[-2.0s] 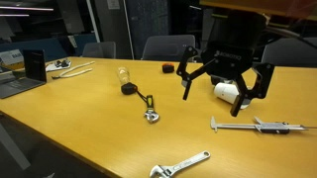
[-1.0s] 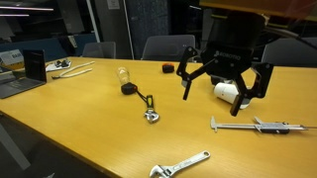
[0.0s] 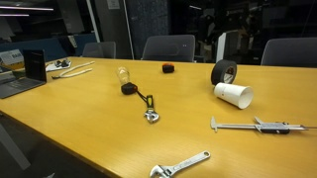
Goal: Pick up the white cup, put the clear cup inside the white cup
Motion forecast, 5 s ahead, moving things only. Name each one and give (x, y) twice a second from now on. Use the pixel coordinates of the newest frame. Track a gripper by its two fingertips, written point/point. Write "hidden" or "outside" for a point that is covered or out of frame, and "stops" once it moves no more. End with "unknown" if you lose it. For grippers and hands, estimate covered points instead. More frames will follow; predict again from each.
white paper cup: (234, 95) (234, 95) (235, 95) (238, 95) (241, 95) (245, 95) (240, 94) (231, 89) (218, 83) (207, 78) (203, 85)
gripper: (244, 53)/(214, 60) (235, 65)/(218, 74) (234, 78)/(221, 86) (242, 85)/(230, 93) (240, 92)/(232, 97) (247, 95)/(242, 97) (239, 92)/(236, 94) (229, 90)/(226, 93) (216, 84)/(213, 86) (205, 78)/(202, 80) (201, 87)/(199, 89)

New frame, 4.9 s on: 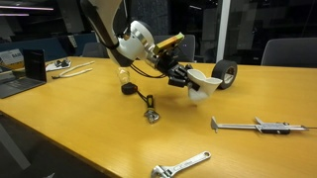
white paper cup: (203, 85) (202, 91) (200, 93) (198, 94) stops
gripper: (201, 86)/(199, 88) (201, 92)/(198, 94) (201, 92)/(197, 97) (202, 88)/(190, 99) (198, 82)/(186, 93) (182, 61)/(165, 71) (172, 46)/(148, 50) (169, 51)/(143, 52) (161, 71)/(140, 68) (147, 64)/(128, 61) (131, 61)/(111, 62)

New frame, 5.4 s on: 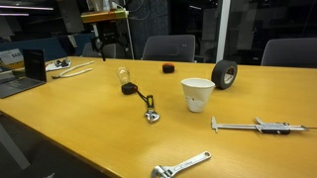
clear cup: (124, 77) (124, 77) (124, 77) (124, 77) (124, 77) (124, 77) (123, 76) (130, 72) (149, 57) (171, 45) (190, 49)
gripper: (126, 57)/(106, 61) (128, 55)/(110, 59) (129, 67)/(113, 71) (129, 71)/(113, 74) (129, 74)/(114, 76) (130, 76)/(115, 78) (128, 78)/(120, 79) (132, 76)/(128, 76) (149, 59)/(145, 59) (176, 45)/(170, 44) (192, 50)/(186, 49)

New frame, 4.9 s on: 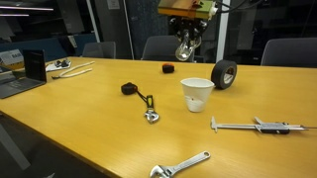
clear cup: (188, 47) (196, 53) (207, 57) (213, 59) (211, 62) (210, 64) (213, 66) (209, 67) (204, 69) (207, 71) (209, 73)
gripper: (189, 48)/(184, 47) (197, 53)/(191, 52) (206, 60)/(200, 59) (213, 60)/(207, 59) (210, 64)/(205, 63) (207, 66)/(202, 65) (211, 68)/(206, 67) (207, 72)/(202, 71) (202, 73)/(198, 72) (205, 74)/(201, 73) (208, 77)/(205, 76)

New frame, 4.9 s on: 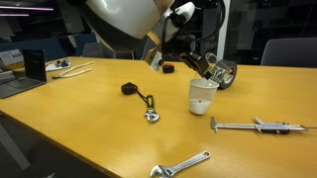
white paper cup: (202, 96) (200, 96) (198, 96) (196, 96) (195, 96) (194, 97) (192, 97) (190, 97) stops
clear cup: (210, 73) (206, 74) (201, 76) (198, 77) (197, 77) (197, 77) (196, 78) (193, 78) (189, 79) stops
gripper: (208, 77)/(205, 76) (207, 78)/(203, 77) (205, 82)/(198, 79) (203, 86)/(190, 81) (201, 86)/(188, 81) (204, 81)/(190, 77) (203, 77)/(189, 73) (195, 66)/(181, 64) (184, 44)/(164, 46) (209, 37)/(167, 48) (226, 60)/(170, 68)

